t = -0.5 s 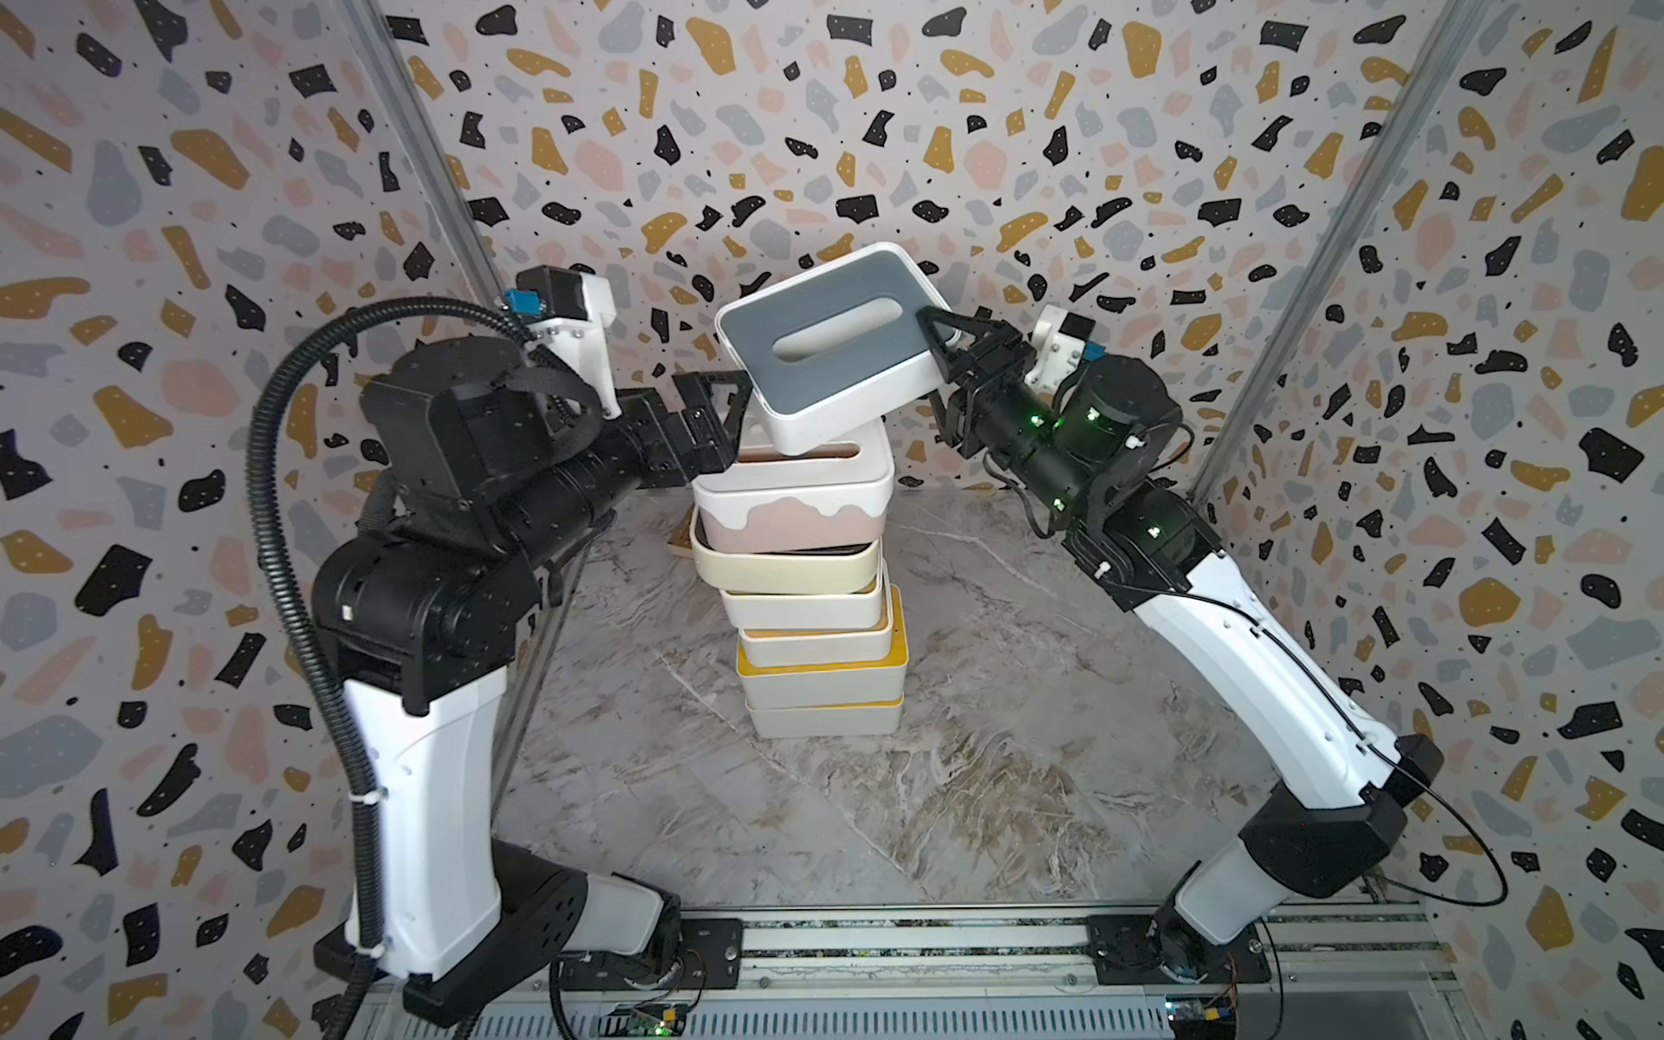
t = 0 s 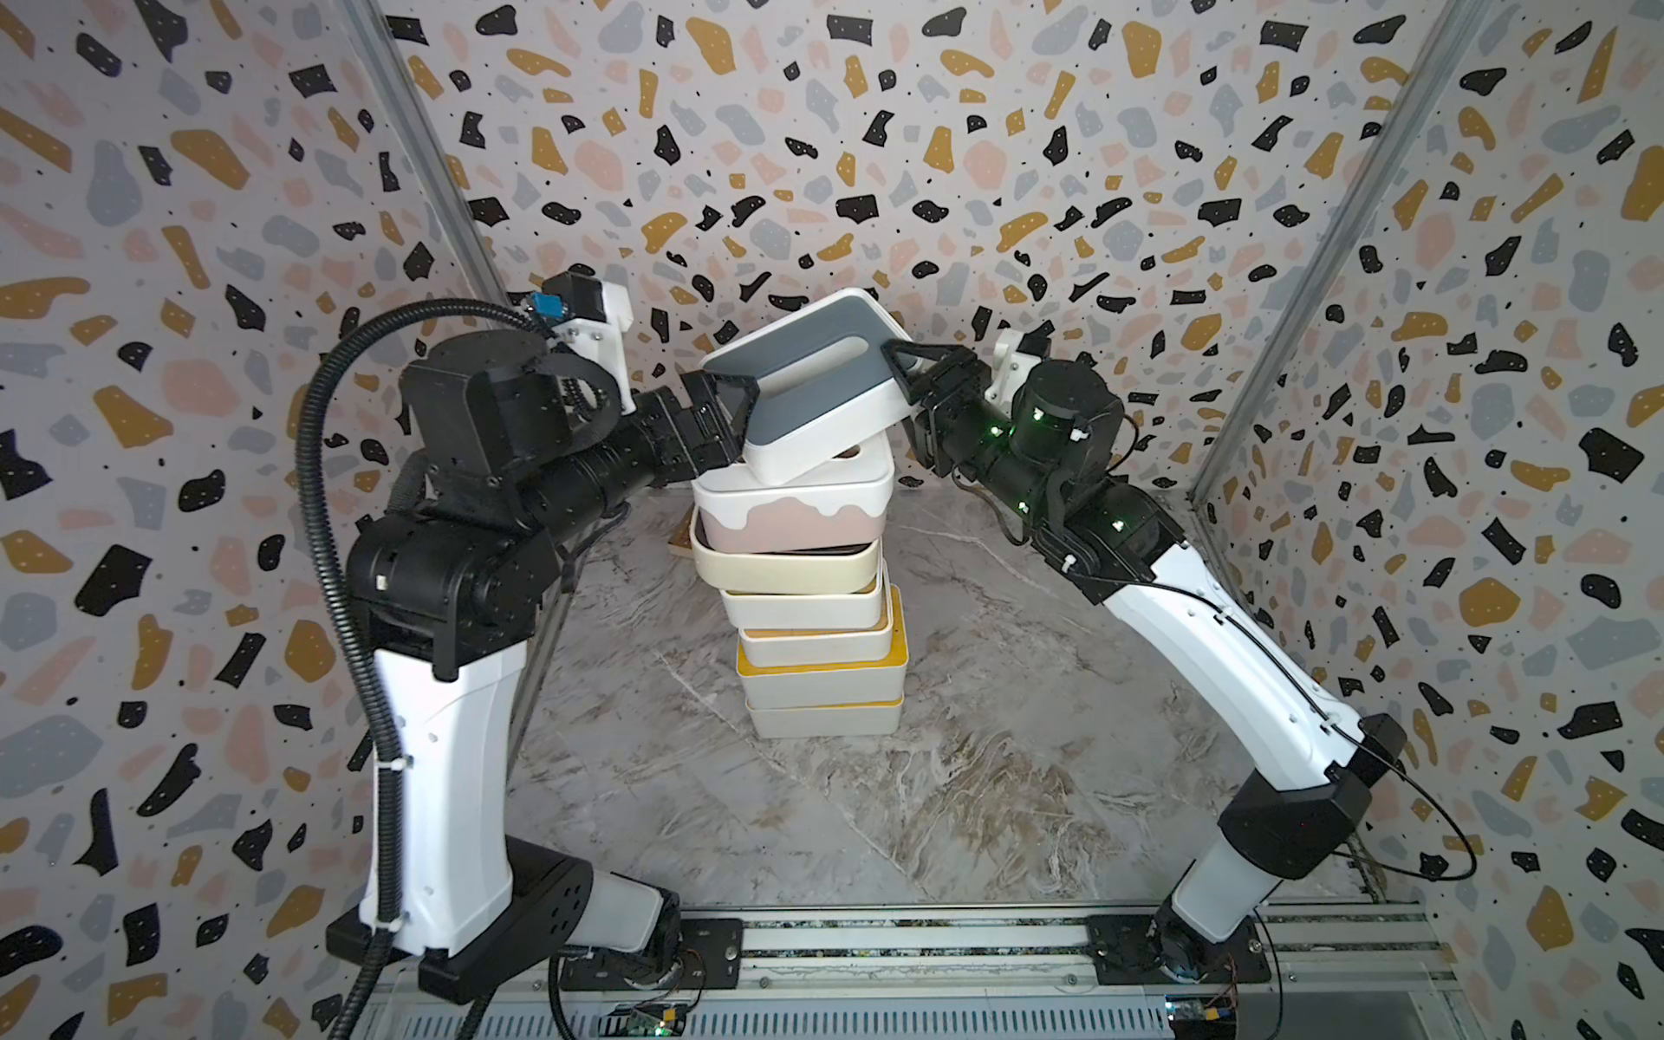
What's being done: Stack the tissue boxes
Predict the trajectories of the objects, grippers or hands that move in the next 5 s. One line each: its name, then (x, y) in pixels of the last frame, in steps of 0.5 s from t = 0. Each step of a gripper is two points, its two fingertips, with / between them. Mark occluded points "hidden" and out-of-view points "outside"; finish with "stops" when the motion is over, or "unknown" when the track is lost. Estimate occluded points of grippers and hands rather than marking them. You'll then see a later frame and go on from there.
white tissue box with grey lid: (811, 385) (814, 393) (816, 400) (816, 406) (816, 412) (816, 416) (816, 416) (805, 418) (791, 421) stops
robot's left gripper: (683, 403)/(756, 387) (693, 405)/(763, 386) (697, 409)/(765, 390) (703, 417)/(767, 398) (702, 417)/(767, 398) (699, 400)/(765, 378) (693, 436)/(753, 408) (717, 422)/(774, 389) (699, 410)/(760, 377) (693, 421)/(760, 388) (670, 415)/(743, 380)
robot's right gripper: (888, 344)/(895, 388) (886, 343)/(896, 386) (879, 344)/(893, 396) (893, 354)/(911, 414) (908, 387)/(932, 447) (929, 357)/(956, 407) (889, 366)/(918, 403) (865, 370)/(898, 401) (847, 386)/(887, 411) (848, 402)/(886, 423) (859, 403)/(899, 424)

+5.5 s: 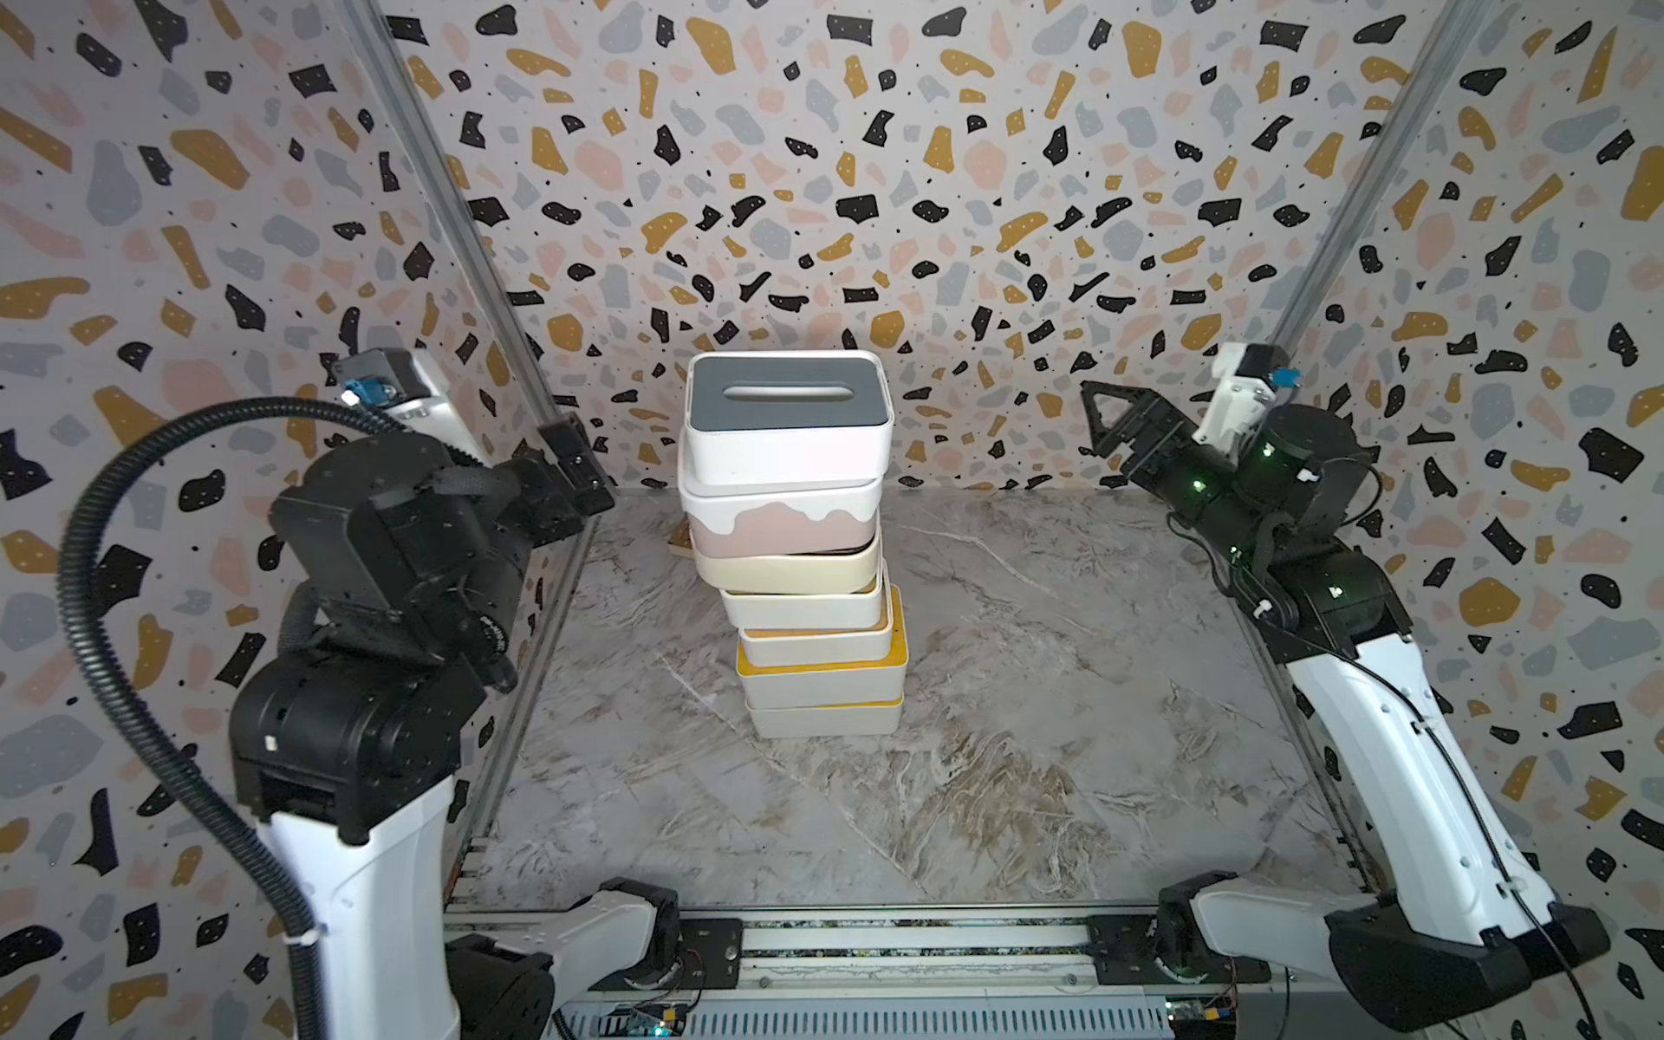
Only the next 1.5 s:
robot's left gripper: (468, 457)/(582, 419) (495, 647)/(578, 604) (593, 688)/(661, 663) (639, 660)/(704, 652)
robot's right gripper: (1083, 389)/(1129, 423) (1144, 600)/(1205, 633) (1099, 635)/(1164, 647) (1086, 650)/(1150, 649)

